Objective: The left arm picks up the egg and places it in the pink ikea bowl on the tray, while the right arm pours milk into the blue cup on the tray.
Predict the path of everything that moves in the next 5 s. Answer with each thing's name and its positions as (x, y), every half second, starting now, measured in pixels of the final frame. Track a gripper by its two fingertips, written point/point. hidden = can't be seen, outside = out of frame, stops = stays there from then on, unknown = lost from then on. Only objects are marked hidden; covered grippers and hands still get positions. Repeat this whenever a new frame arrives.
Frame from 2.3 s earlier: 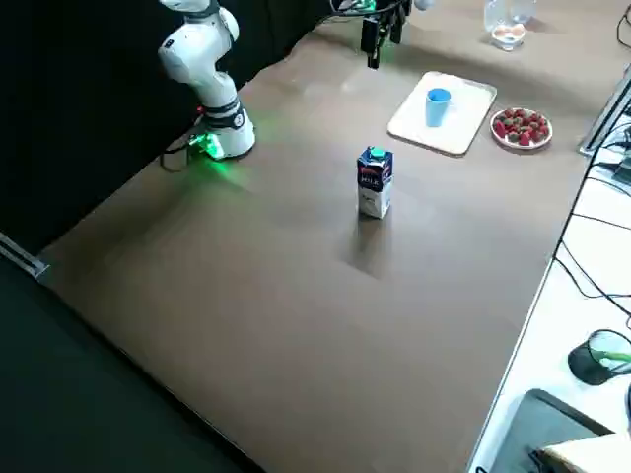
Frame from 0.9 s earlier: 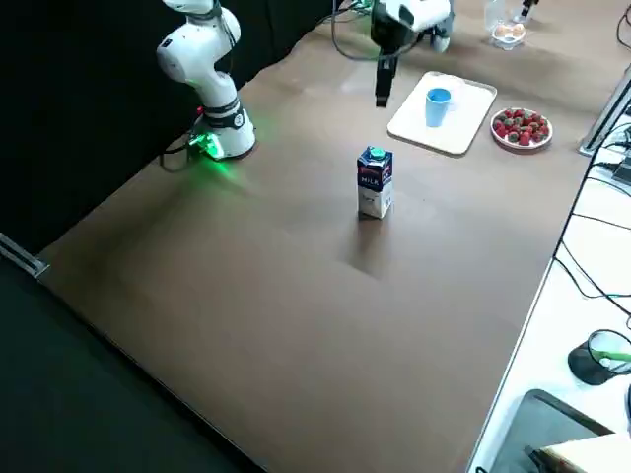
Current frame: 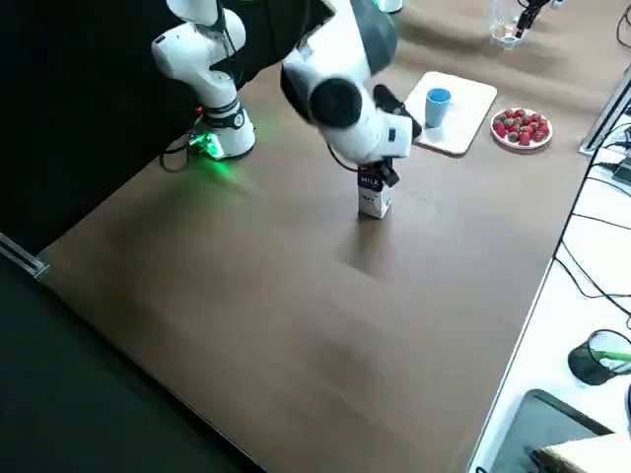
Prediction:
pale egg: (518, 31) (516, 31) (515, 31) (514, 30) (511, 30) stops
left gripper: (392, 183)/(380, 155) (394, 194)/(371, 171) (393, 204)/(364, 185) (391, 211)/(359, 195) (388, 211)/(357, 197) (386, 211)/(355, 198) (388, 208)/(357, 195) (389, 205)/(357, 194) (390, 203)/(358, 192) (390, 199)/(359, 189) (390, 194)/(361, 186)
right gripper: (517, 36)/(522, 28) (516, 37)/(521, 28) (515, 37)/(520, 28) (513, 36)/(518, 27) (512, 35)/(516, 26) (511, 33)/(515, 26) stops

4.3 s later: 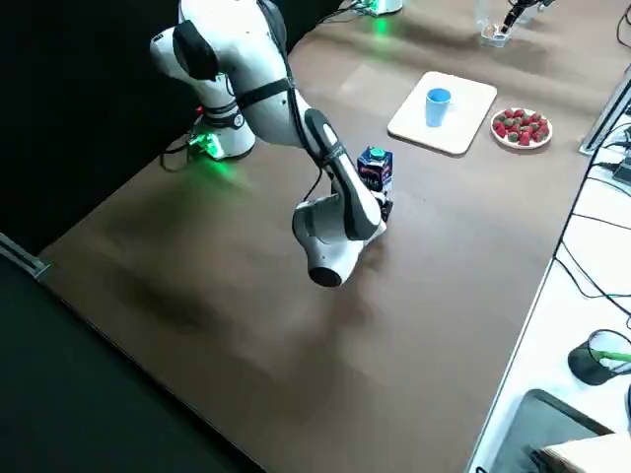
blue and white milk carton: (375, 183) (376, 181) (377, 178) (388, 157) (403, 133) (416, 112) (428, 93) (433, 86) (432, 86) stops
pale egg: (504, 29) (507, 27) (511, 26) (520, 13) (512, 10) hidden hidden hidden hidden hidden hidden
left gripper: (390, 201)/(358, 191) (390, 196)/(360, 187) (390, 192)/(362, 184) (399, 171)/(372, 162) (411, 144)/(389, 132) (424, 121)/(405, 106) (436, 101)/(420, 87) (440, 93)/(425, 79) (439, 93)/(424, 79) (438, 93)/(423, 80) (435, 97)/(420, 83)
right gripper: (503, 33)/(507, 25) (506, 31)/(510, 23) (509, 30)/(514, 22) (518, 16)/(523, 9) (512, 14)/(516, 6) (495, 24)/(499, 15) (478, 37)/(482, 29) (474, 45)/(478, 38) (478, 50)/(482, 43) (482, 55)/(486, 48) outside

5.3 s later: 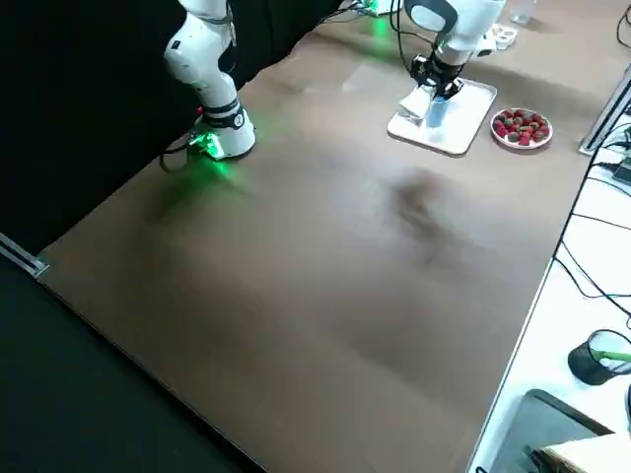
blue and white milk carton: (427, 94) (416, 107) (406, 120) (401, 134) (395, 149) (388, 163) (381, 177) (375, 184) (371, 188) stops
left gripper: (433, 101)/(417, 87) (423, 116)/(405, 102) (412, 132)/(392, 116) (409, 148)/(385, 135) (404, 164)/(378, 152) (398, 180)/(371, 169) (392, 196)/(365, 185) (386, 202)/(359, 191) (382, 206)/(355, 195) stops

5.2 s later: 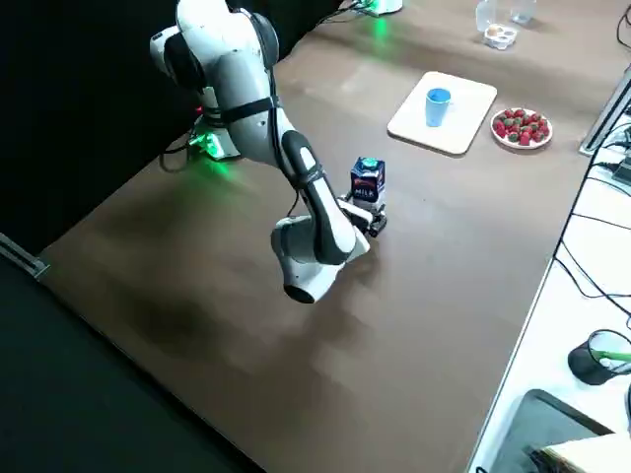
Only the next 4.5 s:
left gripper: (385, 211)/(350, 194) (375, 221)/(343, 201) (366, 232)/(335, 207) (363, 230)/(333, 201) (365, 224)/(339, 192) (376, 211)/(359, 179) (388, 188)/(381, 157) (401, 156)/(405, 127) (409, 115)/(418, 91) (410, 90)/(419, 68)

